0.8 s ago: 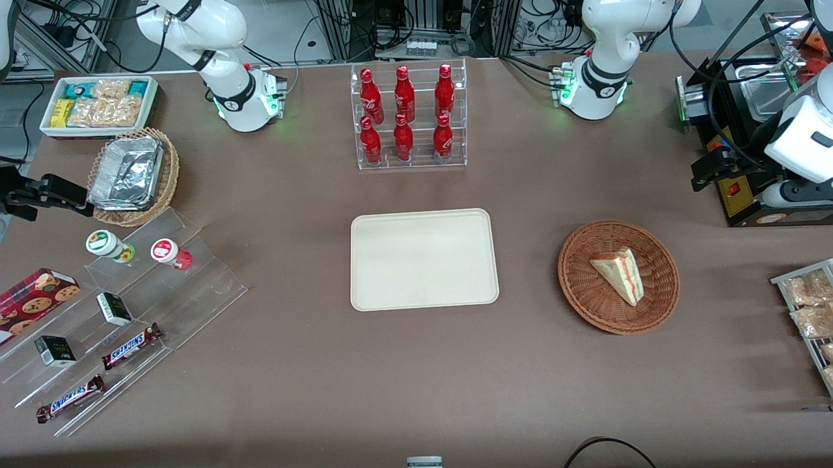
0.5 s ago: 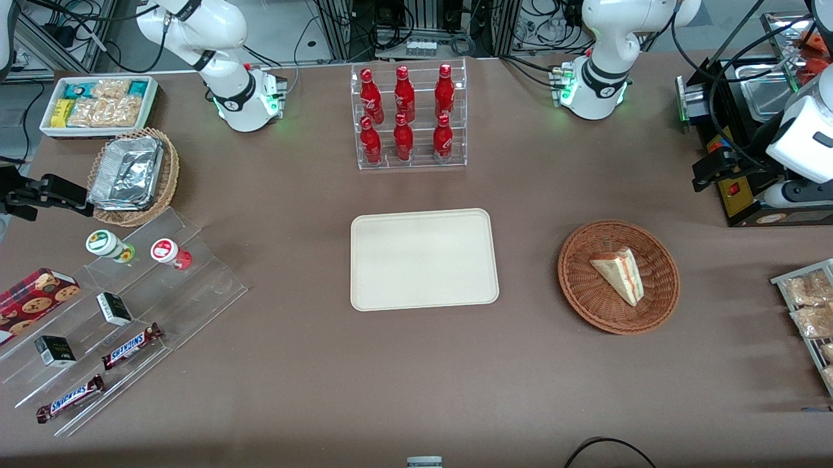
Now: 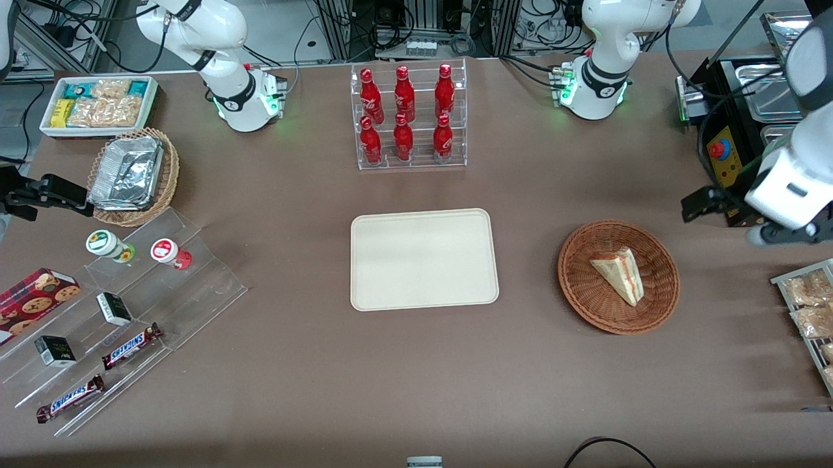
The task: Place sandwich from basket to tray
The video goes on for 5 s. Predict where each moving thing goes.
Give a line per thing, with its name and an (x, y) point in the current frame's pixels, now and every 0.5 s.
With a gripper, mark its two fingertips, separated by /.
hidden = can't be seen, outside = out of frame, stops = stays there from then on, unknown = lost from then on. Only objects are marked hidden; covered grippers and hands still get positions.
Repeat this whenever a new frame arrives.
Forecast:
triangular sandwich: (621, 274) (621, 274) (621, 274) (621, 274) (621, 274) (621, 274) (621, 274) (630, 274) (603, 268) (532, 259) (463, 254)
gripper: (687, 217)/(739, 212) (656, 254)/(699, 243) (629, 265)/(663, 249) (617, 267)/(649, 251) (611, 270)/(641, 255) (608, 270)/(637, 256) (615, 267)/(626, 262) (629, 263)/(635, 260) (619, 252)/(626, 251) (523, 236)/(530, 235) (452, 233)/(458, 233)

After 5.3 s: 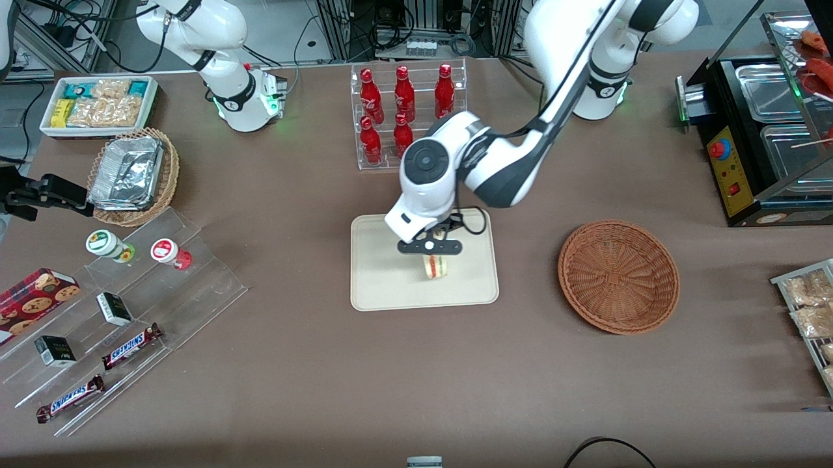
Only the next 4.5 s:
gripper: (429, 233)/(435, 233) (421, 236)/(427, 236) (419, 233)/(424, 233) (415, 233)/(432, 234) (404, 235)/(439, 235) (441, 230)/(483, 224) (536, 214)/(584, 203) (616, 210)/(667, 203) (664, 189)/(717, 185) (677, 187)/(730, 184)

